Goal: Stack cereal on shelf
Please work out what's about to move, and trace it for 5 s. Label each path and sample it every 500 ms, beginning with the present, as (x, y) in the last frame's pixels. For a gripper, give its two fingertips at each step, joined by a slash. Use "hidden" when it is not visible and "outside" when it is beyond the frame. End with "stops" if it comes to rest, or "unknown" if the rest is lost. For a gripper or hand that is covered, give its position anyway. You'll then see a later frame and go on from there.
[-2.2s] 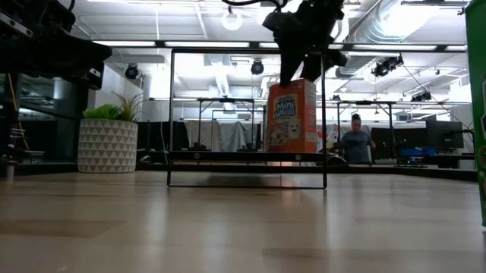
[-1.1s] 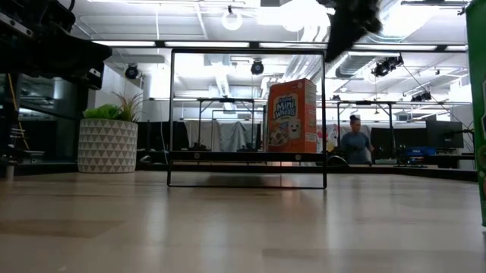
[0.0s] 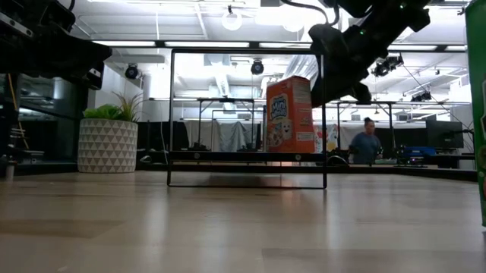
black metal frame shelf: (248, 123) (248, 123) (248, 123) (248, 123) (248, 123) (244, 123) (237, 123) stops
robot's right gripper: (307, 108)/(307, 108) (299, 100)/(299, 100) (298, 81)/(298, 81) (330, 110)/(330, 110) (315, 124)/(315, 124) (306, 139)/(306, 139) (300, 132)/(300, 132) (296, 125)/(296, 125) (332, 103)/(332, 103) (336, 62)/(336, 62) (345, 80)/(345, 80)

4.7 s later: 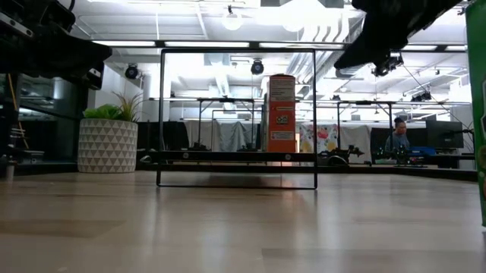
robot's left gripper: (109, 54)/(109, 54) (109, 54)/(109, 54) (109, 54)/(109, 54) (109, 54)/(109, 54) (110, 51)/(110, 51) (113, 19)/(112, 18) (129, 34)/(121, 15) (135, 37)/(130, 19) stops
robot's right gripper: (335, 67)/(335, 67) (353, 82)/(353, 82) (365, 64)/(365, 64) (355, 81)/(355, 81) (356, 46)/(356, 46) (356, 48)/(356, 48) (354, 51)/(354, 51) (354, 44)/(352, 61) outside/(346, 30) outside outside/(370, 13)

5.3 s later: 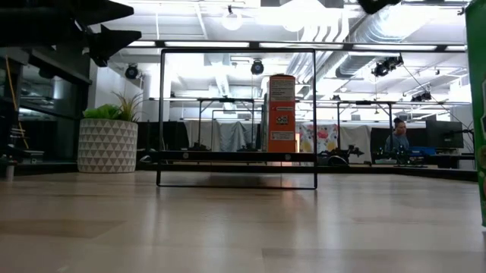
green Apple Jacks cereal box: (479, 110) (479, 110) (479, 110) (479, 110) (478, 111) (428, 99) hidden hidden (240, 74) (234, 95) (237, 102)
robot's left gripper: (135, 36)/(130, 18) (135, 36)/(130, 18) (135, 36)/(130, 18) (135, 36)/(130, 18) (135, 36)/(130, 18) (135, 36)/(130, 18) (135, 44)/(131, 28) (135, 43)/(131, 27) (135, 52)/(134, 38) stops
robot's right gripper: outside outside outside outside/(471, 34) outside/(453, 50) outside/(440, 37) outside outside (240, 58)/(252, 62) (231, 82)/(244, 86) (236, 85)/(249, 88)

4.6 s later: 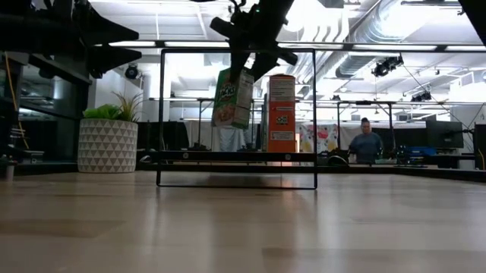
green Apple Jacks cereal box: (233, 99) (237, 103) (241, 110) (244, 118) (246, 124) stops
robot's right gripper: (232, 83)/(245, 87) (236, 85)/(249, 88) (237, 100)/(250, 102) (235, 101)/(251, 103) (229, 94)/(245, 97) (220, 70)/(230, 76) (225, 87)/(225, 87) (223, 93)/(223, 93) (232, 99)/(232, 99) (225, 94)/(225, 94) (224, 70)/(224, 70)

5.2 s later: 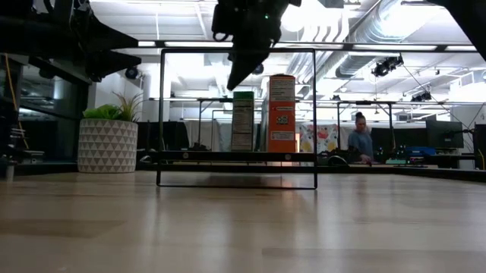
robot's left gripper: (134, 61)/(133, 48) (134, 61)/(133, 48) (134, 61)/(133, 48) (134, 61)/(133, 48) (134, 61)/(133, 48) (134, 61)/(133, 48) (135, 60)/(133, 48) (135, 53)/(127, 38) (132, 47)/(117, 28) stops
robot's right gripper: (230, 88)/(230, 88) (231, 97)/(231, 97) (236, 100)/(236, 100) (252, 58)/(252, 58) (333, 26)/(333, 26) (369, 22)/(369, 22) (345, 35)/(346, 42) (479, 14)/outside outside outside outside

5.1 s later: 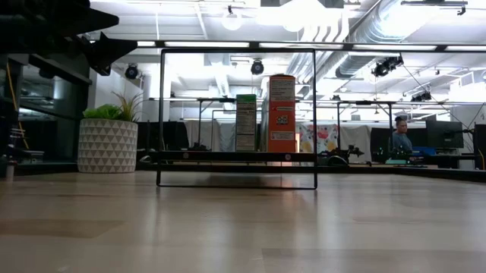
small orange cereal box: hidden hidden hidden hidden hidden hidden hidden hidden (343, 3) hidden (245, 49)
robot's left gripper: (132, 47)/(117, 28) (132, 47)/(117, 28) (132, 47)/(117, 29) (132, 47)/(117, 29) (132, 48)/(117, 29) (132, 48)/(117, 30) (132, 48)/(117, 30) (132, 48)/(117, 30) (132, 48)/(117, 30) (132, 51)/(117, 33) (131, 58)/(117, 39)
robot's right gripper: outside outside outside outside outside outside outside outside outside outside (240, 32)/(255, 37)

